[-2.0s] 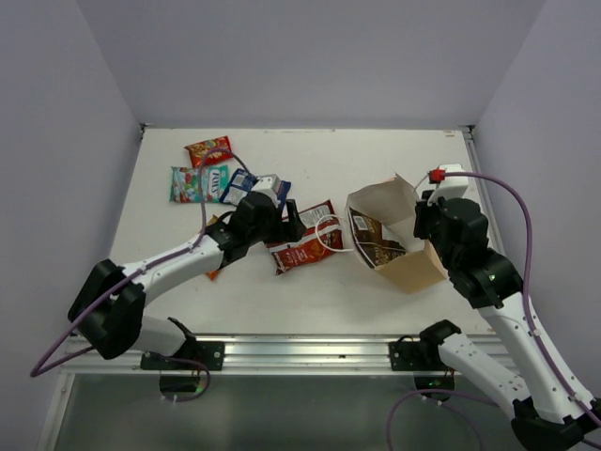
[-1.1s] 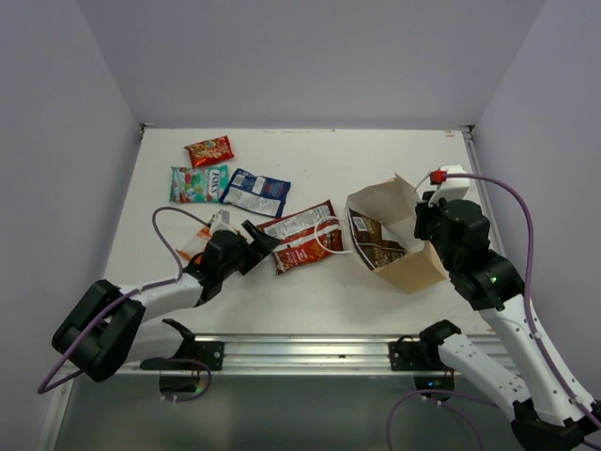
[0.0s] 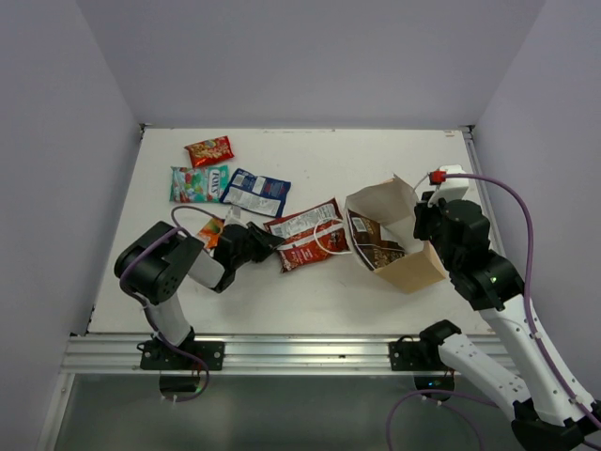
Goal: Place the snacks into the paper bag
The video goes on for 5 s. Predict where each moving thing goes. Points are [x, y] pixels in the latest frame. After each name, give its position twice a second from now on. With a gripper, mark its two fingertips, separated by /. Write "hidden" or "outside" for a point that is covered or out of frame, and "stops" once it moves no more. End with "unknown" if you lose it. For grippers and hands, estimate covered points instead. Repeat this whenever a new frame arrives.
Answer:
large red chip bag: [307, 235] [302, 233] [282, 215] [283, 188] [293, 171] [336, 187] [362, 205] [381, 220] [383, 220] [373, 210] [368, 220]
robot's left gripper: [281, 241]/[283, 238] [277, 226]/[277, 226] [278, 189]/[278, 189] [277, 155]/[277, 155] [282, 139]/[282, 139] [337, 156]/[337, 156] [378, 179]/[378, 179] [389, 187]/[389, 187] [393, 189]/[393, 189] [374, 172]/[374, 172] [366, 190]/[366, 190]

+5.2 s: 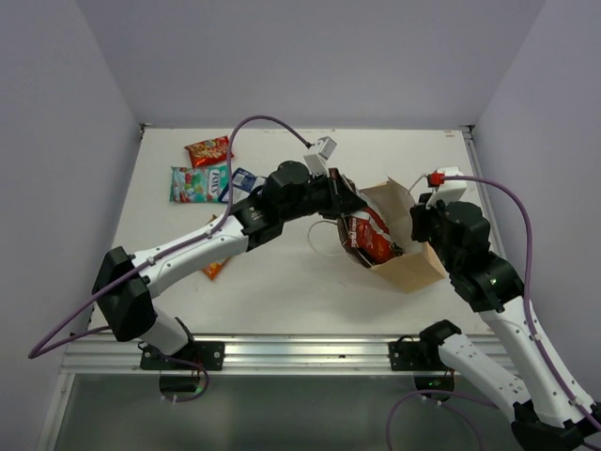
large red chip bag: [366, 227] [369, 238] [376, 240] [390, 238] [387, 241] [390, 246] [383, 252] [380, 257] stops
orange candy packet: [213, 247] [213, 247] [213, 247] [213, 247] [213, 247] [213, 247] [228, 245] [256, 248] [269, 253] stops
brown paper bag: [391, 236] [391, 237] [390, 236] [390, 235] [382, 237] [383, 241] [375, 246] stops
dark brown chip bag: [372, 242] [371, 245] [371, 245] [371, 243] [362, 244] [362, 251] [357, 255] [354, 262] [355, 265] [357, 263] [358, 261]
robot's left gripper: [365, 202]/[365, 202] [358, 220]/[360, 220] [346, 223]/[361, 223] [300, 207]/[328, 206] [223, 236]/[252, 225] [201, 251]/[228, 235] [214, 242]/[238, 233] [266, 248]/[289, 249] [242, 235]/[269, 226] [236, 278]/[258, 265] [243, 268]/[259, 256]
robot's right gripper: [413, 208]/[413, 208] [412, 208]/[412, 208] [409, 209]/[409, 209] [402, 209]/[402, 209] [397, 212]/[397, 212] [400, 216]/[400, 216] [397, 220]/[397, 220] [391, 225]/[391, 225] [390, 227]/[390, 227] [392, 224]/[392, 224] [396, 223]/[396, 223]

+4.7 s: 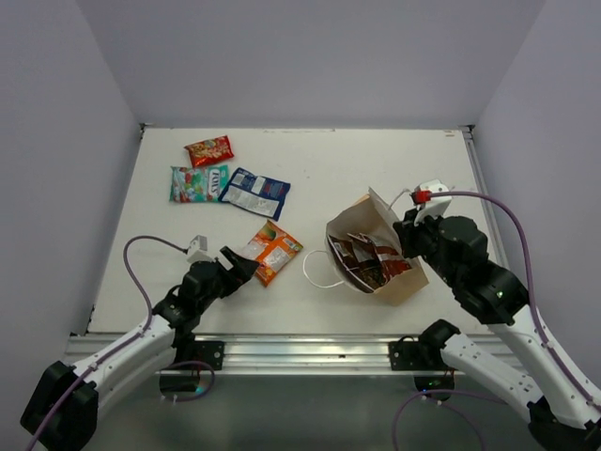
orange candy packet: [269, 253] [272, 251] [274, 251] [270, 245] [264, 220] [267, 185] [296, 175] [341, 183] [374, 199] [386, 213] [387, 223]
robot's left gripper: [238, 277]/[257, 264] [246, 265]/[260, 254] [252, 262]/[254, 261] [253, 254]/[253, 254] [256, 217]/[256, 217] [256, 173]/[256, 173] [294, 158]/[294, 158] [341, 163]/[341, 163] [380, 193]/[380, 193] [387, 204]/[387, 204] [389, 205]/[389, 205]

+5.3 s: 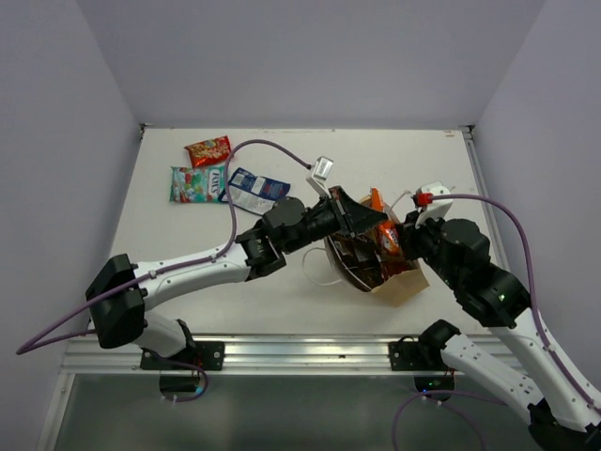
orange candy packet: [386, 228] [370, 246] [368, 252] [381, 257] stops
robot's left gripper: [386, 214]/[386, 214] [354, 240]/[354, 240] [352, 247]/[355, 247] [335, 237]/[355, 237] [276, 209]/[305, 206] [198, 194]/[228, 183] [162, 187]/[182, 172] [160, 186]/[180, 174] [173, 191]/[186, 182] [182, 192]/[185, 190] [182, 187]/[182, 187]

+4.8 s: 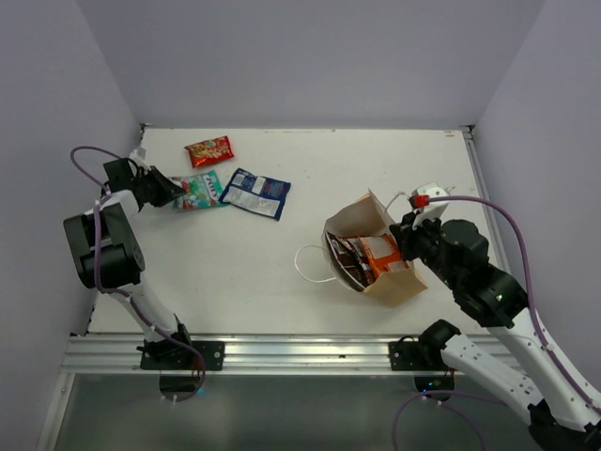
large red chip bag: [378, 259] [378, 259] [378, 259] [378, 258] [376, 252] [374, 249] stops
orange candy packet: [382, 257] [382, 257] [382, 257] [382, 254] [379, 248] [377, 244] [377, 241] [378, 241] [378, 242] stops
teal candy packet: [196, 191] [185, 166] [206, 158] [229, 163] [252, 172] [289, 186] [331, 202] [346, 219] [355, 220] [365, 223] [370, 228]
brown paper bag: [374, 250] [374, 250] [374, 250] [375, 248] [374, 241] [371, 238] [368, 236] [368, 235] [367, 236] stops
dark brown chip bag: [356, 260] [356, 260] [356, 260] [357, 258] [356, 253] [353, 250] [351, 247] [351, 247] [350, 247] [347, 248] [346, 249]
robot's left gripper: [183, 192]/[183, 191] [175, 167]/[176, 166] [193, 160]/[194, 159] [212, 167]/[213, 166] [233, 176]/[233, 176] [282, 182]/[283, 182] [323, 202]/[324, 202] [333, 214]/[335, 214] [340, 212]/[341, 211] [359, 215]/[361, 215] [370, 221]/[373, 221]
robot's right gripper: [390, 226]/[390, 226] [390, 226]/[390, 226] [390, 225]/[390, 225] [386, 223]/[386, 223] [383, 212]/[383, 212] [387, 203]/[387, 203] [391, 202]/[391, 202] [393, 202]/[393, 202] [390, 205]/[390, 205] [386, 206]/[386, 206] [384, 207]/[384, 207]

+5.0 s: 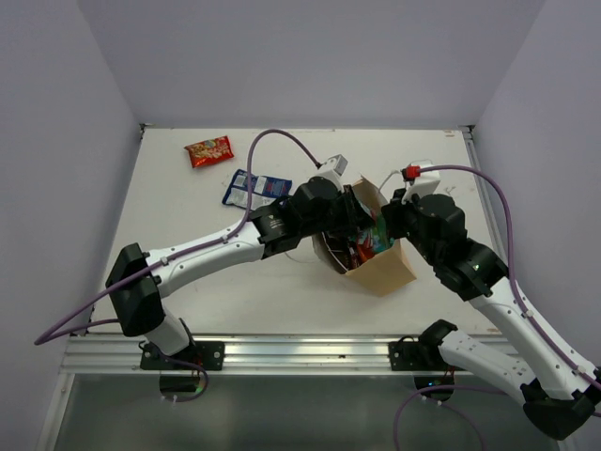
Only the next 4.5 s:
teal candy packet: [370, 228] [376, 235] [379, 239] [388, 240] [387, 241] [386, 242] [387, 242] [389, 243] [389, 245] [383, 246]
robot's left gripper: [369, 222]/[373, 221] [364, 217]/[381, 216] [324, 201]/[352, 202] [251, 203]/[283, 197] [218, 208]/[246, 195] [191, 188]/[212, 169] [183, 175]/[197, 158] [194, 162]/[203, 149] [200, 156]/[202, 153] [196, 154]/[197, 154]

